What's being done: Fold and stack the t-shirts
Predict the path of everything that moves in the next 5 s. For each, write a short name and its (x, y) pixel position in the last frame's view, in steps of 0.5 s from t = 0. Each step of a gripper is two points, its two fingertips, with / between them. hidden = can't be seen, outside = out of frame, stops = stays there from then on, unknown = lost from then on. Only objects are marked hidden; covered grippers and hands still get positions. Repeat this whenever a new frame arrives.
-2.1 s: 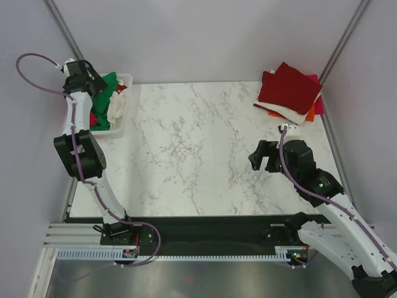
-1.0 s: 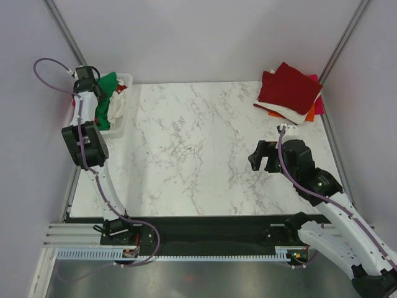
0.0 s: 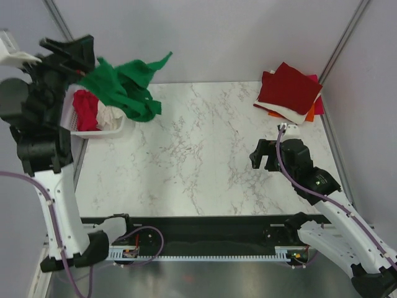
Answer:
green t-shirt: (125, 88) (153, 124) (154, 124) (153, 125) (153, 125) (153, 125) (153, 126) (154, 126) (154, 126) (158, 125) (167, 122)
robot's left gripper: (73, 48)/(93, 36) (126, 143)/(140, 132) (120, 163)/(132, 149) (112, 160)/(118, 149) (117, 151)/(119, 146) (120, 149)/(120, 149) (111, 141)/(111, 141) (123, 153)/(123, 153) (134, 154)/(134, 154) stops
robot's right gripper: (251, 155)/(271, 155) (237, 152)/(257, 151) (227, 154)/(246, 153) (225, 155)/(243, 154) (226, 159)/(244, 157) (228, 159)/(246, 157) (219, 155)/(237, 155) (186, 98)/(201, 102) (185, 99)/(197, 104) (185, 106)/(185, 106) (199, 100)/(199, 100)

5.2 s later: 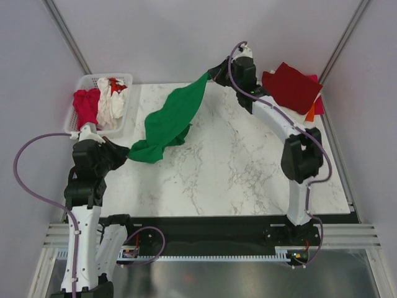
green t-shirt: (172, 121) (214, 114) (214, 167) (199, 160) (187, 142) (185, 124) (186, 124) (192, 130) (199, 133) stops
robot's left gripper: (127, 148)/(127, 148) (90, 118)/(90, 118) (25, 137)/(25, 137) (97, 67)/(97, 67) (138, 106)/(154, 98) (137, 127)/(154, 120) (145, 157)/(160, 149) (154, 170)/(168, 164) (156, 161)/(171, 156) (160, 169)/(175, 163) (154, 187)/(170, 181)
robot's right gripper: (209, 71)/(209, 71) (270, 49)/(270, 49) (376, 105)/(376, 105) (282, 76)/(282, 76) (250, 95)/(270, 99) (224, 113)/(241, 116) (227, 135)/(242, 140) (239, 143)/(254, 149) (246, 150)/(262, 157) (232, 143)/(248, 147) (233, 149)/(249, 154)

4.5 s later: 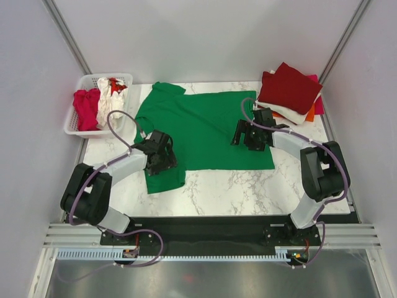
green t-shirt: (200, 133) (198, 136) (198, 137) (198, 137) (198, 137) (198, 137) (198, 137) (198, 137) (198, 137) (199, 141) (199, 144)
robot's left gripper: (159, 172)/(174, 166) (154, 187)/(170, 181) (156, 186)/(170, 178) (152, 206)/(168, 200) (150, 202)/(164, 196) (161, 194)/(161, 194) (161, 187)/(161, 187) (159, 190)/(159, 190) (159, 189)/(159, 189) (158, 188)/(158, 188) (150, 195)/(150, 195)
robot's right gripper: (232, 143)/(248, 148) (233, 150)/(249, 154) (232, 144)/(249, 148) (232, 145)/(248, 148) (230, 149)/(247, 151) (230, 159)/(248, 161) (262, 163)/(279, 172) (261, 166)/(275, 174) (268, 167)/(268, 167) (269, 167)/(269, 167) (267, 173)/(267, 173)

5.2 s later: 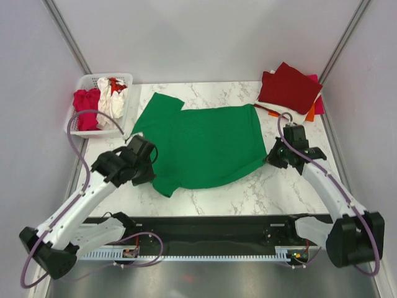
green t-shirt: (198, 145) (197, 138) (196, 136) (196, 136) (196, 136) (200, 138) (205, 142) (204, 151) (207, 154) (210, 151) (207, 152)
robot's left gripper: (152, 177)/(152, 177) (153, 141)/(153, 141) (155, 130)/(155, 130) (146, 118)/(160, 116) (145, 161)/(157, 158) (146, 161)/(156, 159) (151, 164)/(159, 161) (147, 178)/(155, 174) (169, 165)/(178, 163) (181, 111)/(191, 110) (165, 167)/(173, 166)
robot's right gripper: (264, 160)/(264, 160) (261, 139)/(261, 139) (260, 136)/(260, 136) (255, 120)/(271, 128) (233, 145)/(247, 151) (244, 148)/(258, 156) (245, 152)/(259, 159) (247, 165)/(261, 174) (252, 161)/(268, 169) (253, 159)/(270, 167) (233, 154)/(249, 158)

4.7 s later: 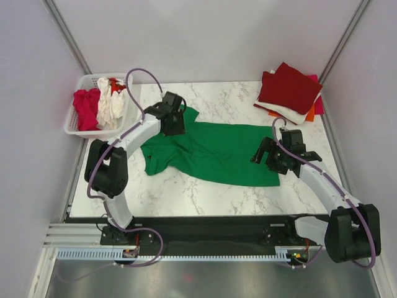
green t-shirt: (210, 151) (205, 152) (204, 152) (205, 150) (206, 149) (209, 149) (216, 153) (217, 156) stops
robot's left gripper: (174, 134)/(183, 133) (158, 171)/(166, 170) (151, 183)/(159, 181) (149, 175)/(160, 172) (149, 159)/(160, 155) (147, 161)/(155, 157) (147, 177)/(156, 173) (150, 163)/(160, 158) (167, 104)/(178, 100) (170, 110)/(179, 106) (182, 112)/(184, 111)
robot's right gripper: (251, 160)/(268, 168) (213, 141)/(229, 143) (166, 147)/(181, 146) (174, 142)/(188, 142) (189, 140)/(203, 139) (236, 164)/(253, 168) (257, 159)/(274, 167) (254, 160)/(273, 168) (251, 153)/(270, 158) (251, 159)/(269, 163) (250, 163)/(269, 167)

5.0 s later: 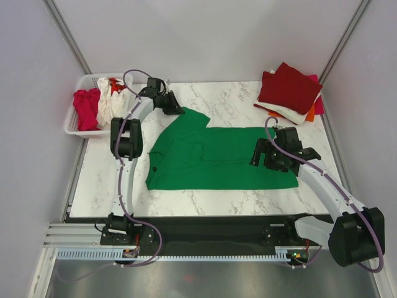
green t-shirt: (217, 156) (218, 157) (218, 157) (218, 157) (218, 157) (222, 155) (224, 161) (225, 165) (224, 168) stops
robot's left gripper: (184, 113)/(184, 112) (181, 115)/(181, 115) (188, 117)/(188, 117) (187, 117)/(187, 117) (186, 118)/(186, 118) (178, 113)/(178, 113) (173, 134)/(173, 134) (168, 157)/(168, 157) (164, 172)/(164, 172) (155, 168)/(167, 166) (164, 168)/(173, 165)
robot's right gripper: (250, 163)/(269, 167) (275, 118)/(290, 128) (282, 127)/(293, 134) (284, 126)/(290, 130) (287, 128)/(287, 128) (293, 117)/(293, 117) (293, 132)/(293, 132) (295, 138)/(295, 138) (293, 152)/(295, 154) (289, 139)/(306, 151) (258, 145)/(275, 152)

